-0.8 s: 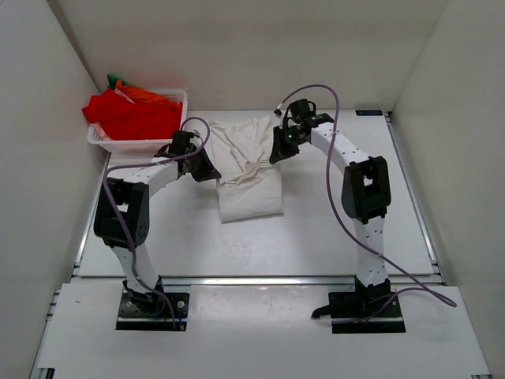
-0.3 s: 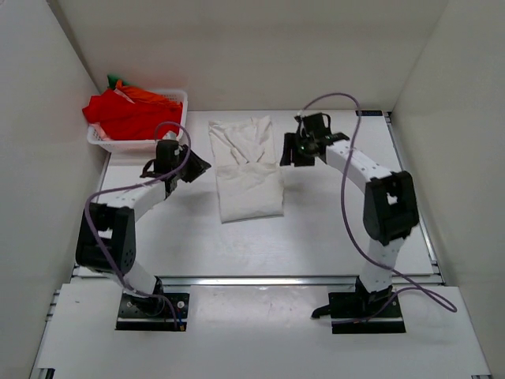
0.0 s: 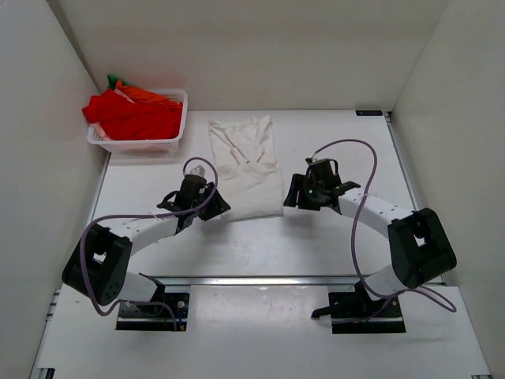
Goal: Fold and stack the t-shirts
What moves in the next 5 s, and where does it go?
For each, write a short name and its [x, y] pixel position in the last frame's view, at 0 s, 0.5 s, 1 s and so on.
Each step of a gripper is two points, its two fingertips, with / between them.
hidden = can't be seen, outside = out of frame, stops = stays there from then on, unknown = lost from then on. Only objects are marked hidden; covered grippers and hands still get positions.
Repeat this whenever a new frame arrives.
white t-shirt: [246, 167] [246, 167] [248, 191] [249, 187] [247, 177] [251, 167] [251, 166] [251, 164] [333, 154] [367, 140] [373, 135]
robot's left gripper: [221, 210]/[229, 206] [224, 215]/[230, 212] [221, 234]/[221, 234] [217, 225]/[217, 225] [216, 164]/[216, 164] [212, 122]/[220, 116] [209, 172]/[216, 167] [193, 169]/[201, 165] [206, 187]/[213, 183] [215, 209]/[221, 207] [212, 207]/[230, 205]
robot's right gripper: [285, 203]/[298, 206] [276, 210]/[285, 212] [278, 237]/[279, 237] [279, 235]/[280, 235] [279, 165]/[281, 165] [287, 136]/[297, 139] [277, 167]/[294, 171] [268, 160]/[270, 161] [360, 153]/[363, 152] [387, 137]/[389, 136] [386, 130]/[412, 125]

